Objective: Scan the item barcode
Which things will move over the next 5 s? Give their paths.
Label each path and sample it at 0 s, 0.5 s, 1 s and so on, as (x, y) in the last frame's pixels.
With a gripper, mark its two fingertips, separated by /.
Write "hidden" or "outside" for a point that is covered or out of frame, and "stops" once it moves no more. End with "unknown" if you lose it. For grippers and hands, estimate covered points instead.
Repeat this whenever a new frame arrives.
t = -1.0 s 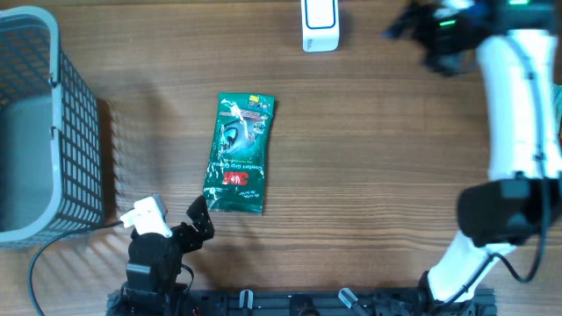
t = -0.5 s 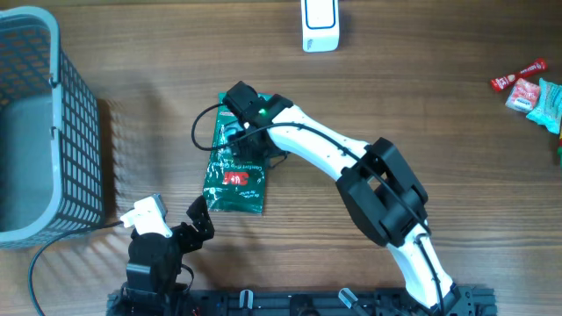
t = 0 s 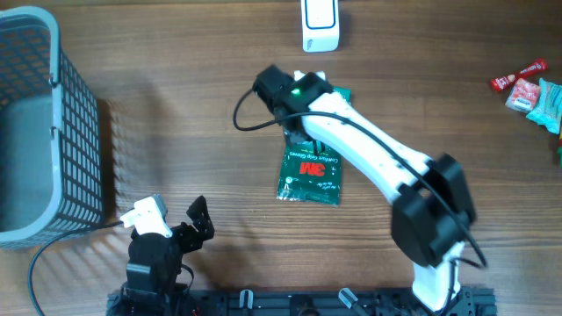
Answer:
green 3M gloves packet: (314, 144) (314, 144) (286, 149) (263, 158) (276, 176) (317, 170) (333, 87) (358, 64) (465, 86) (492, 91) (493, 91)
robot's right gripper: (307, 131)/(348, 123) (280, 140)/(318, 136) (282, 165)/(283, 165) (267, 148)/(267, 148) (280, 186)/(280, 185) (331, 162)/(332, 162) (332, 92)/(333, 91) (333, 59)/(334, 59) (485, 81)/(525, 94) (539, 72)/outside (480, 171)/(548, 181)

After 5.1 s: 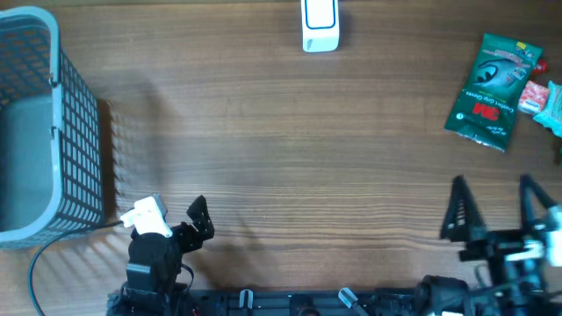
robot's left gripper: (163, 212)/(201, 199) (163, 212)/(201, 199) (163, 212)/(201, 199) (153, 171)/(196, 167) (151, 167)/(199, 169) stops
robot's right gripper: (458, 177)/(521, 176) (406, 159)/(449, 154) (404, 162)/(445, 160) (404, 162)/(445, 160) (404, 162)/(445, 160) (409, 160)/(454, 161) stops

